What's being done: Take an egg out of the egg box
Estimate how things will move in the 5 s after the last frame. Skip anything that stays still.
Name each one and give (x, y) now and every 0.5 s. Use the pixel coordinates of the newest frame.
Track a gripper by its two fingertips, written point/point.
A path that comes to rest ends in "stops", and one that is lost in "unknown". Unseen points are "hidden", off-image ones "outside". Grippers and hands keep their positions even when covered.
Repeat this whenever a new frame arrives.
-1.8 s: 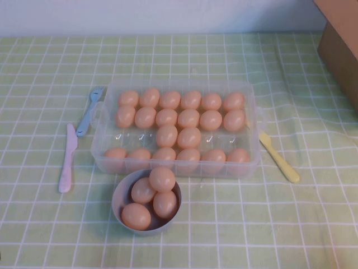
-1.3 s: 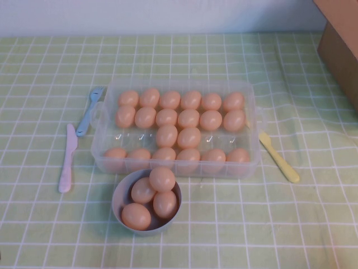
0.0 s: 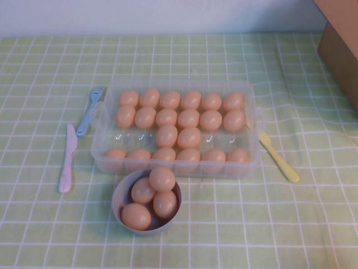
brown egg: (125, 117) (125, 117) (125, 117) (125, 117) (125, 117) (125, 117) (125, 117) (125, 117) (125, 117) (125, 117) (120, 110)
brown egg: (165, 204) (165, 204) (165, 204) (165, 204) (165, 204) (165, 204) (165, 204) (165, 204) (165, 206) (163, 210) (163, 211)
robot's left gripper: outside outside (21, 173)/(21, 173) (89, 111)/(89, 111) (126, 97)/(126, 97) (125, 109)/(129, 111) (119, 105)/(134, 119) (118, 101)/(131, 115) (118, 106)/(131, 120) (119, 110)/(132, 124) (119, 108)/(130, 120)

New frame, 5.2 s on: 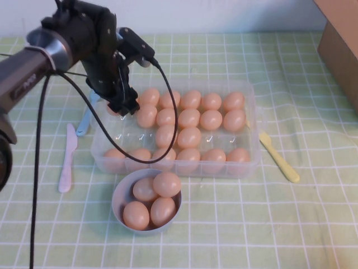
brown egg: (117, 105) (123, 131) (124, 196) (125, 198) (124, 198) (125, 194) (126, 192) stops
robot's left gripper: (112, 98)/(124, 110) (114, 122)/(131, 136) (116, 187)/(133, 200) (121, 190)/(139, 201) (116, 192)/(133, 203) (115, 181)/(139, 196) (97, 145)/(111, 154) (76, 180)/(76, 181) (71, 189)/(71, 189) (3, 193)/(3, 193) outside

